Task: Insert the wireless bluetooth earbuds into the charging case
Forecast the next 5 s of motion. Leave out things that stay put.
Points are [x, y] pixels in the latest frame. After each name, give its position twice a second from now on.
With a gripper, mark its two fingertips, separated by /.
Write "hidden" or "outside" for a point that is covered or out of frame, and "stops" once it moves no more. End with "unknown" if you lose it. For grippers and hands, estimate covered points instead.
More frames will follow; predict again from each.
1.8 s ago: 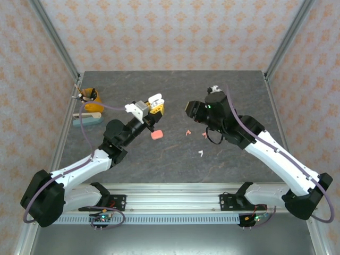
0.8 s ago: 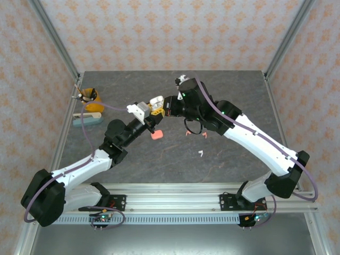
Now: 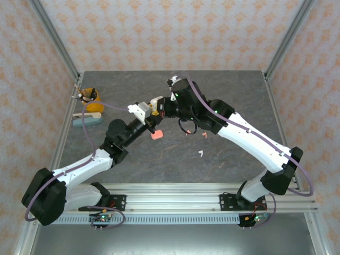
robot's right gripper: [158, 105]/[158, 105] [159, 105]/[159, 105] [179, 97]/[184, 98] [200, 132]/[216, 137] [195, 145]/[209, 146] [195, 149]/[206, 150] [196, 151]/[205, 151] [198, 151]/[205, 151] [199, 151]/[204, 151] [200, 152]/[205, 152] [202, 144]/[206, 144]

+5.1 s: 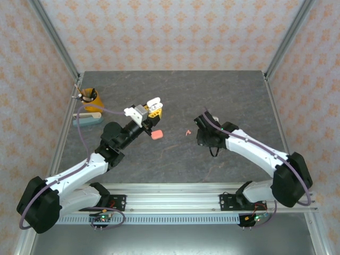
white charging case: [155, 105] [161, 103] [170, 100] [175, 99] stops
robot's left gripper: [157, 106]/[160, 109] [163, 104]/[166, 107] [173, 101]/[176, 105] [178, 101]/[180, 104] [177, 97]/[180, 101] stops
robot's right gripper: [202, 139]/[207, 140] [201, 102]/[206, 103] [193, 87]/[198, 86] [185, 86]/[189, 86] [181, 90]/[185, 89] [178, 90]/[183, 89] [177, 91]/[181, 90] [177, 95]/[181, 93] [175, 95]/[183, 93] [175, 92]/[185, 89] [177, 88]/[187, 86]

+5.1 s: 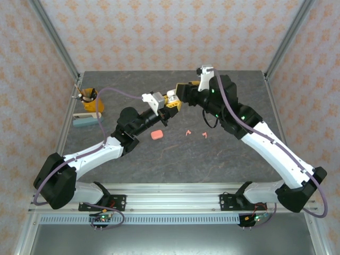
white charging case: [174, 97] [175, 99] [177, 101] [179, 105] [181, 108] [183, 111] [182, 113] [182, 113] hidden hidden [182, 113]
robot's left gripper: [177, 97]/[180, 100] [178, 100]/[181, 104] [179, 102]/[182, 105] [181, 99]/[184, 102] [182, 96]/[185, 96] [182, 112]/[185, 112] [177, 114]/[186, 112] [153, 97]/[170, 93] [119, 115]/[134, 105] [102, 119]/[115, 106] [103, 120]/[115, 107]
robot's right gripper: [178, 85]/[189, 84] [173, 74]/[180, 74] [177, 92]/[181, 92] [200, 95]/[206, 96] [206, 115]/[211, 117] [204, 117]/[211, 119] [201, 115]/[214, 120] [192, 120]/[206, 124] [158, 125]/[173, 124] [151, 134]/[165, 130] [153, 137]/[166, 133]

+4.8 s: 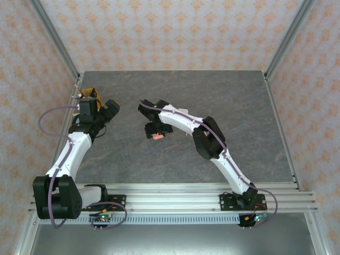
pink charging case: [158, 135] [163, 138] [168, 140] [167, 136] [165, 130] [158, 124] [158, 124] [158, 124] [159, 125] [161, 132] [165, 150]
robot's left gripper: [102, 119]/[115, 106] [104, 120]/[116, 107] [114, 125]/[125, 112] [133, 138]/[143, 127] [146, 138]/[155, 132] [151, 135]/[159, 130] [123, 119]/[133, 108] [118, 122]/[129, 110] stops
robot's right gripper: [152, 136]/[166, 132] [155, 136]/[165, 134] [169, 143]/[179, 145] [164, 132]/[173, 137] [164, 126]/[171, 132] [165, 126]/[173, 134] [156, 114]/[169, 124] [156, 119]/[168, 127] [155, 120]/[166, 127] [158, 129]/[167, 132] [161, 150]/[174, 151]

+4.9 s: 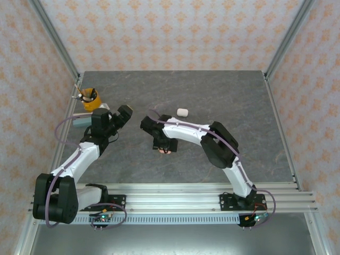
pink charging case: [165, 150] [165, 151] [166, 151] [166, 151] [166, 151] [166, 151] [167, 149] [168, 142] [169, 134] [167, 126] [154, 118]
robot's left gripper: [119, 122]/[129, 110] [120, 124]/[130, 112] [120, 125]/[130, 113] [120, 125]/[130, 113] [120, 125]/[130, 113] [121, 125]/[131, 113] [121, 125]/[131, 113] [126, 130]/[136, 119] [135, 135]/[146, 127] [147, 132]/[156, 126] [154, 131]/[162, 127]
robot's right gripper: [161, 148]/[172, 149] [160, 150]/[175, 150] [160, 148]/[175, 150] [161, 150]/[174, 152] [161, 150]/[173, 152] [162, 150]/[172, 151] [164, 147]/[174, 150] [165, 140]/[175, 143] [166, 129]/[175, 134] [165, 121]/[173, 127] [162, 118]/[170, 125]

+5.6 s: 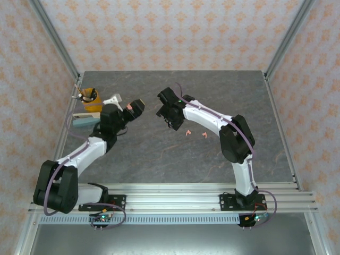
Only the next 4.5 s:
pink charging case: [131, 107] [132, 107] [133, 107] [133, 107] hidden hidden [138, 112] stops
robot's left gripper: [130, 111]/[142, 103] [126, 101]/[141, 94] [129, 96]/[145, 92] [132, 100]/[148, 96] [131, 111]/[147, 108] [141, 113]/[158, 112] [131, 104]/[146, 105] [132, 110]/[146, 112] [133, 113]/[144, 114] [136, 113]/[143, 114]
robot's right gripper: [162, 116]/[173, 125] [161, 116]/[174, 124] [162, 116]/[175, 123] [165, 118]/[178, 125] [168, 117]/[181, 124] [171, 119]/[184, 126] stops

